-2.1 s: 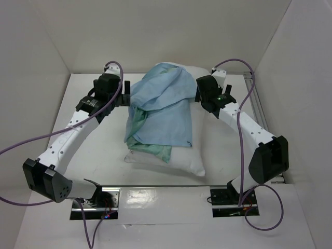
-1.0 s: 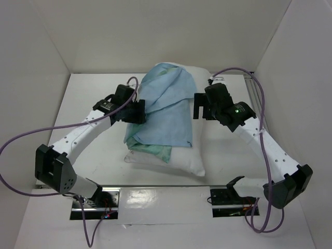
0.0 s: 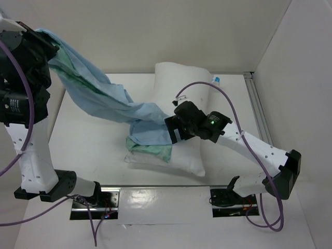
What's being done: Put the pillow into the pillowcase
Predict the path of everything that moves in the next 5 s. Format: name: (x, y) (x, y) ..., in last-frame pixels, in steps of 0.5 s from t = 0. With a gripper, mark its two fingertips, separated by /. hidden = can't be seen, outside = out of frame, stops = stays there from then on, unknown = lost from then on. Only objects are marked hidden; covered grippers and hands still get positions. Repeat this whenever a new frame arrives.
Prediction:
white pillow: (172, 120) (172, 120) (174, 120) (176, 121) (205, 111) (224, 108) (226, 108) stops
blue pillowcase with green lining: (111, 103) (123, 115) (106, 107) (104, 111) (104, 111) (104, 111) (104, 111) (104, 111) (104, 111) (105, 109) (107, 107)
robot's left gripper: (43, 33)/(43, 33) (84, 62)/(84, 62) (71, 58)/(71, 58) (77, 66)/(77, 66) (81, 66)/(81, 66) (82, 66)/(82, 66) (82, 66)/(82, 66) (81, 67)/(81, 67) (81, 68)/(81, 68) (79, 68)/(79, 68) (77, 68)/(77, 68)
robot's right gripper: (172, 137)/(189, 130) (158, 130)/(158, 130) (122, 99)/(140, 92) (175, 132)/(178, 131) (216, 90)/(233, 94) (196, 110)/(196, 110) (144, 116)/(160, 109) (111, 120)/(124, 111) (108, 127)/(123, 117) (101, 123)/(115, 114) (119, 110)/(119, 110)

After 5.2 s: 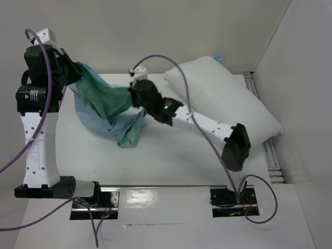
blue pillowcase with green lining: (107, 105) (153, 84) (146, 94) (137, 107) (130, 118) (129, 113) (128, 97) (127, 81) (123, 119) (118, 130) (118, 130)
robot's left gripper: (79, 68)/(79, 68) (111, 53)/(111, 53) (125, 39)/(125, 39) (80, 62)/(94, 53) (82, 100)/(97, 91) (108, 133)/(122, 126) (119, 123)/(119, 123) (97, 67)/(97, 67) (125, 111)/(137, 106) (94, 114)/(107, 106) (82, 132)/(94, 121)
robot's right gripper: (134, 93)/(134, 93) (183, 42)/(183, 42) (201, 45)/(201, 45) (112, 128)/(119, 120) (143, 107)/(159, 100) (163, 139)/(180, 135) (171, 143)/(172, 142) (151, 62)/(151, 62) (155, 63)/(171, 62) (156, 93)/(173, 91) (128, 165)/(142, 154)

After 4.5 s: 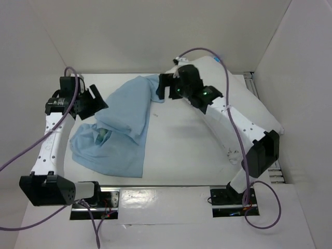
blue pillowcase with green lining: (118, 130) (118, 130) (119, 129) (127, 130) (131, 130) (144, 129) (160, 128) (166, 128) (155, 115) (137, 92) (131, 100)
robot's left gripper: (94, 114)/(107, 106) (82, 132)/(94, 121) (82, 131)/(95, 120) (84, 128)/(96, 117) (87, 136)/(99, 125) (114, 149)/(114, 149) (151, 127)/(166, 126) (124, 129)/(138, 123) (141, 125)/(141, 125) (111, 76)/(111, 76) (77, 99)/(92, 91)
robot's right gripper: (156, 93)/(173, 91) (128, 165)/(142, 154) (131, 157)/(132, 156) (175, 145)/(175, 145) (122, 146)/(138, 136) (149, 137)/(166, 132) (181, 114)/(199, 113) (149, 157)/(165, 148) (162, 166)/(165, 165) (173, 118)/(173, 118) (161, 151)/(170, 145)

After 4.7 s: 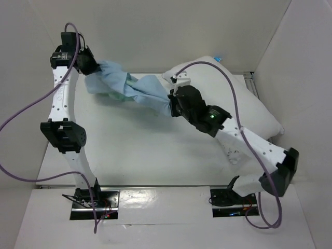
white pillow: (226, 108) (226, 108) (226, 108) (226, 108) (223, 114) (212, 122) (209, 126) (214, 132) (219, 137) stops
blue pillowcase with green lining: (130, 87) (131, 107) (132, 127) (132, 130) (120, 120) (116, 117) stops
robot's left gripper: (99, 70)/(99, 70) (80, 100)/(94, 94) (129, 124)/(140, 125) (141, 135)/(151, 135) (127, 119)/(137, 117) (126, 114)/(138, 112) (124, 112)/(136, 110) (112, 113)/(121, 112) (117, 118)/(123, 117) (120, 117)/(120, 117) (119, 99)/(119, 99)
robot's right gripper: (171, 104)/(171, 104) (164, 154)/(177, 145) (183, 124)/(197, 123) (206, 101)/(223, 103) (208, 119)/(208, 119) (187, 128)/(205, 128) (155, 100)/(172, 101) (173, 113)/(173, 113) (176, 129)/(176, 129) (177, 130)/(177, 130) (164, 140)/(182, 137)

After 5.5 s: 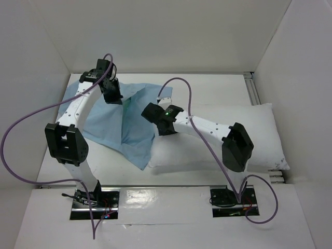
white pillow: (217, 137) (207, 133) (194, 133) (185, 129) (185, 125) stops
blue pillowcase with green lining: (118, 117) (119, 117) (120, 117) (120, 118) (120, 119) (120, 119) (120, 121) (119, 124) (118, 123) (118, 123) (118, 120)
robot's left gripper: (121, 103)/(121, 103) (120, 102)/(120, 102) (121, 104)/(121, 104) (120, 107)/(120, 107) (119, 117)/(119, 117) (121, 114)/(121, 114) (121, 114)/(121, 114) (119, 114)/(131, 111) (120, 110)/(131, 106) (129, 102)/(129, 102) (138, 92)/(138, 92)
robot's right gripper: (166, 131)/(173, 130) (163, 122)/(163, 122) (149, 127)/(149, 127) (140, 114)/(140, 114) (144, 100)/(144, 100) (142, 100)/(142, 100) (144, 101)/(144, 101) (141, 118)/(141, 118) (141, 118)/(141, 118) (140, 117)/(140, 117) (138, 124)/(138, 124)

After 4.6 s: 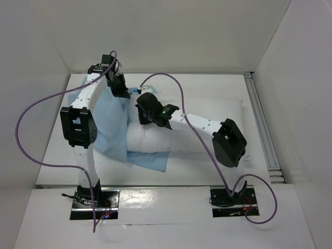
white pillow: (184, 125) (186, 124) (188, 123) (188, 122) (188, 122) (188, 122) (188, 122) (190, 119) stops
blue pillowcase with green lining: (118, 122) (119, 120) (119, 118) (120, 118) (120, 118) (120, 118) (120, 117) (123, 109) stops
robot's left gripper: (130, 97)/(130, 97) (140, 92)/(140, 92) (160, 90)/(160, 90) (145, 90)/(156, 84) (118, 102)/(132, 97) (115, 141)/(128, 136) (124, 134)/(124, 134) (140, 116)/(140, 116) (132, 121)/(144, 120) (132, 83)/(146, 81) (142, 83)/(147, 83)
robot's right gripper: (141, 119)/(141, 119) (138, 122)/(138, 122) (141, 108)/(141, 108) (136, 110)/(153, 105) (151, 112)/(170, 107) (144, 119)/(162, 111) (142, 130)/(155, 122) (150, 105)/(150, 105) (138, 110)/(151, 110) (177, 92)/(196, 96) (221, 114)/(237, 125)

